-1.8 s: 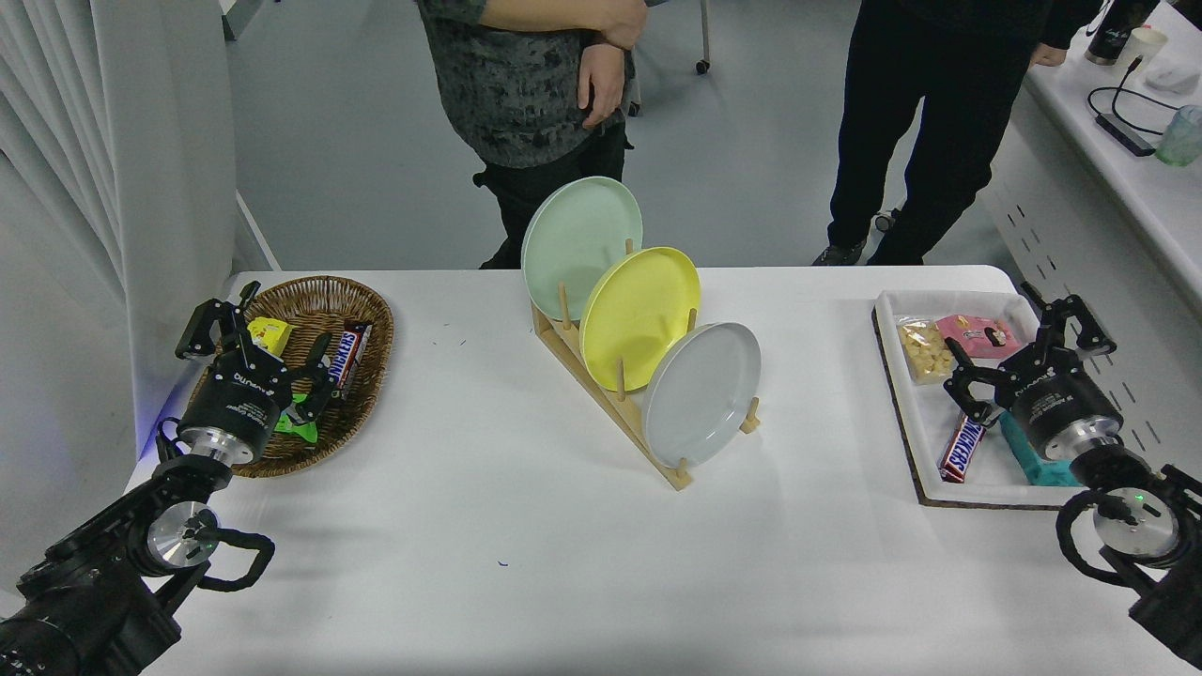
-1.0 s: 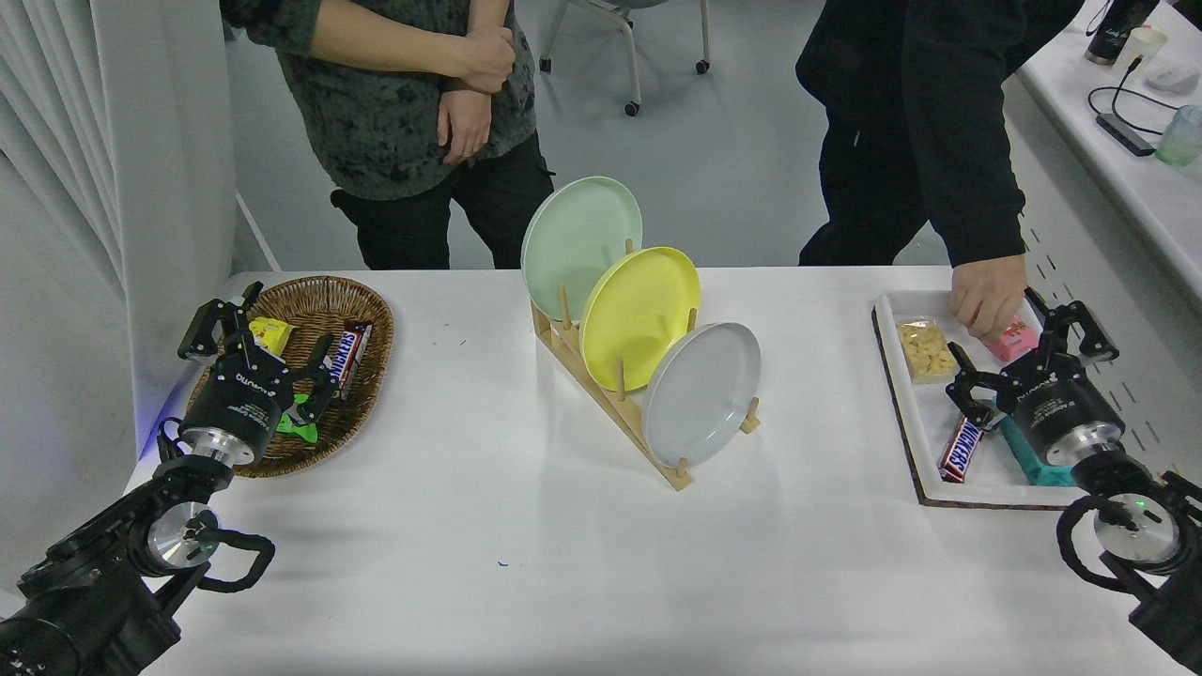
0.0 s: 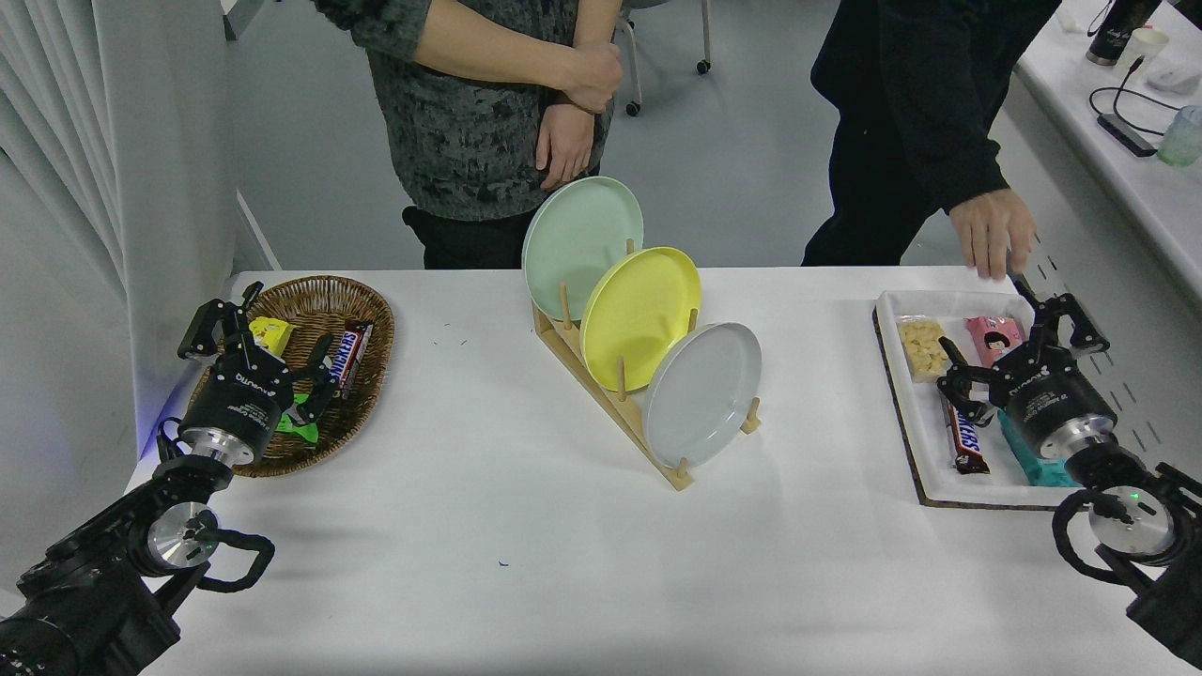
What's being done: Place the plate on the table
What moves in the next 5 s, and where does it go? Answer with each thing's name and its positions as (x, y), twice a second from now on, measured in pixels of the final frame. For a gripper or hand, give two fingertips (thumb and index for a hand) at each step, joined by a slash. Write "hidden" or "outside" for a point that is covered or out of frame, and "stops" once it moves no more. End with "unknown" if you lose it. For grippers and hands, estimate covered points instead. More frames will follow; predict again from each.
black-sleeved person's hand: (965, 252)/(980, 276) (1003, 128)/(1013, 142) (1033, 28)/(1039, 34) stops
robot's right gripper: (1022, 282)/(950, 332) (948, 224)/(899, 289) (817, 216)/(809, 290) (729, 282)/(739, 355) (722, 294)/(738, 359) (702, 284)/(719, 346) (675, 295)/(688, 347) (673, 305)/(685, 345) (670, 314)/(677, 341) (676, 318)/(680, 334) (681, 323)/(683, 330)

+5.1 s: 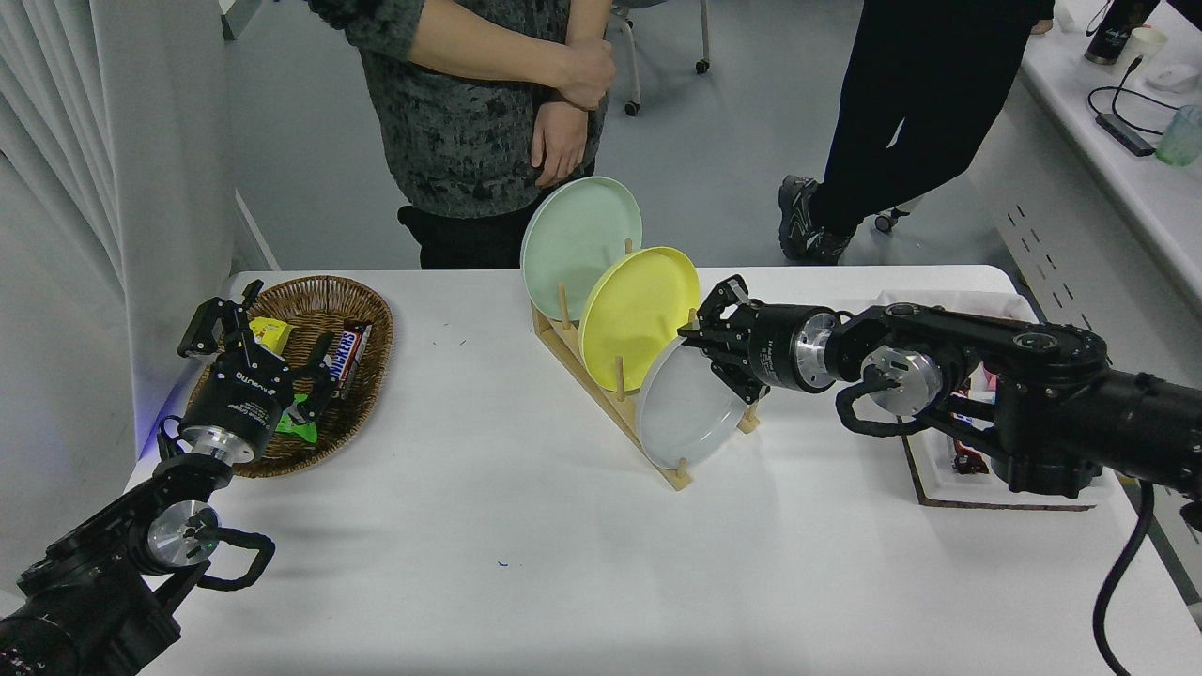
grey plate: (695, 396) (691, 394) (719, 340) (748, 278) (804, 287) (876, 349) (811, 417) (731, 533) (704, 591) (727, 590) (742, 587)
robot's right gripper: (681, 323)/(682, 329) (688, 322)/(688, 322) (722, 272)/(722, 272) (758, 198)/(758, 198) (812, 194)/(812, 194) (886, 261)/(886, 261) (851, 330)/(851, 330) (796, 455)/(796, 455) (764, 539)/(764, 539) (798, 559)/(798, 559) (824, 527)/(796, 547)

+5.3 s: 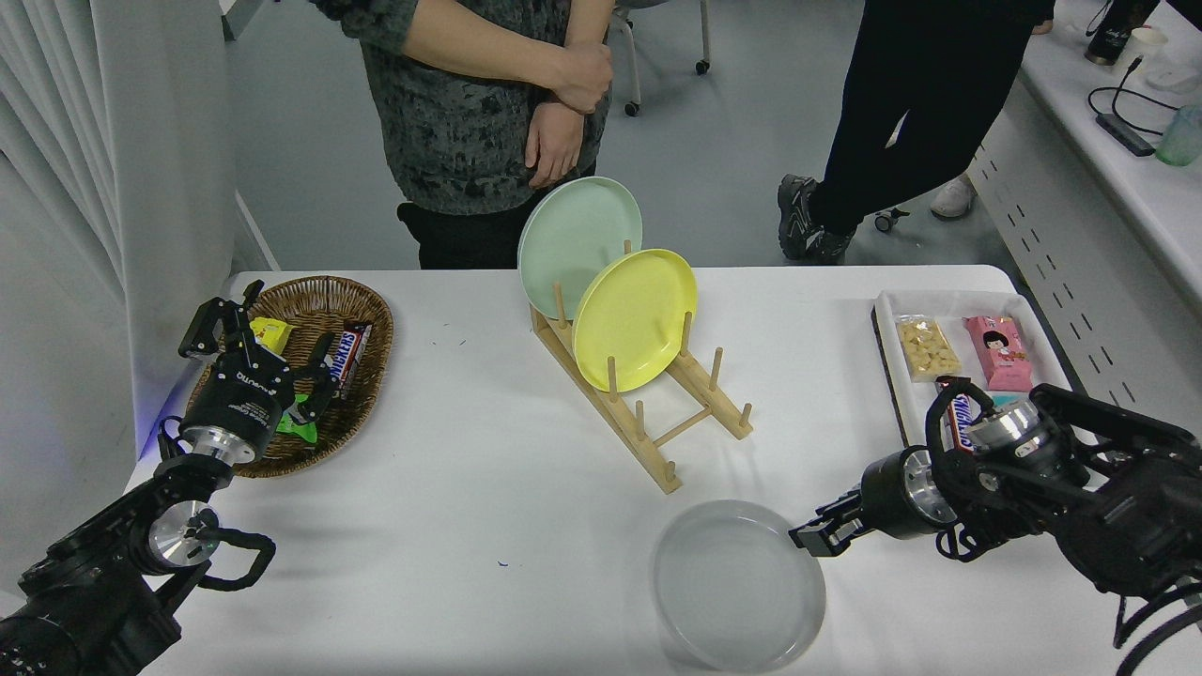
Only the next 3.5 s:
grey-shirted person's left hand in image: (530, 165)/(533, 186) (554, 143)/(554, 164) (563, 130)/(564, 150) (568, 134)/(570, 152) (631, 144)/(630, 163) (659, 152)/(655, 169) stops
grey-shirted person's right hand in image: (603, 45)/(610, 71) (629, 32)/(635, 56) (628, 18)/(634, 44) (637, 25)/(643, 50) (694, 31)/(701, 57) (719, 36)/(726, 61) stops
robot's right gripper: (841, 503)/(792, 542) (848, 402)/(801, 451) (844, 266)/(820, 342) (746, 188)/(741, 269) (748, 143)/(701, 224) (838, 204)/(769, 260) (944, 239)/(868, 286) (941, 268)/(870, 313)

